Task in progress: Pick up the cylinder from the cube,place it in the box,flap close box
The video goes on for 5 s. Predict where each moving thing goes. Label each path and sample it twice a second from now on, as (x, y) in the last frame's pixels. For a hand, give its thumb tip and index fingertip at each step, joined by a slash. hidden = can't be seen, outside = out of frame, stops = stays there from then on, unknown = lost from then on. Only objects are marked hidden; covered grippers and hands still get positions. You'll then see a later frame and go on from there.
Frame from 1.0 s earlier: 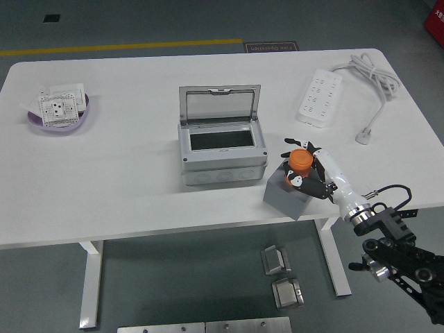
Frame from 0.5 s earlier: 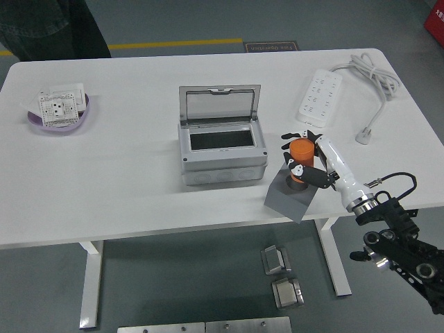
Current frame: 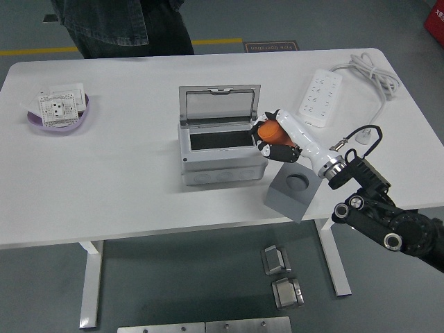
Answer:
orange cylinder: (276, 135) (231, 119) (232, 121) (226, 122) (228, 136) (224, 138) stops
transparent hinged box lid: (220, 103) (220, 103) (220, 103) (220, 103) (220, 103) (220, 103) (220, 103) (219, 106) (219, 118) (220, 130) (221, 134)
white and black robot hand: (259, 143)/(251, 131) (218, 133)/(208, 121) (219, 135)/(210, 126) (214, 136)/(200, 124) (211, 145)/(191, 96) (210, 102)/(200, 41) (194, 92)/(190, 34) (204, 119)/(201, 69) (211, 147)/(203, 97) (230, 151)/(223, 102) (280, 138)/(275, 89)
human hand on the left: outside outside (147, 25)/(135, 31) (144, 46)/(139, 55) (142, 43)/(135, 54) (144, 45)/(137, 55) (145, 46)/(138, 55) (145, 46)/(138, 56) (146, 42)/(140, 52) (128, 29)/(122, 37) (83, 12)/(80, 19)
human hand on the right: outside (214, 62)/(217, 73) (216, 88)/(220, 104) (216, 85)/(221, 105) (218, 85)/(221, 110) (218, 86)/(220, 113) (219, 86)/(220, 114) (219, 85)/(220, 114) (219, 84)/(220, 107) (215, 86)/(221, 109) (171, 69)/(175, 78)

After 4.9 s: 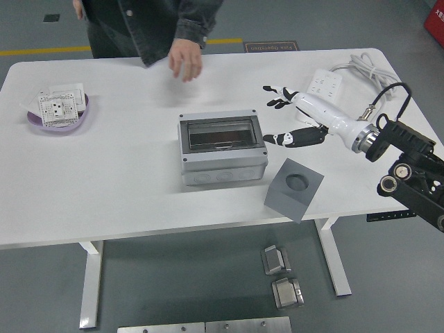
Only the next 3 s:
white and black robot hand: (263, 138)/(263, 87) (350, 135)/(324, 94) (422, 73)/(390, 66) (438, 71)/(429, 56) (443, 65)/(439, 48) (443, 59)/(434, 43) (443, 56)/(432, 40)

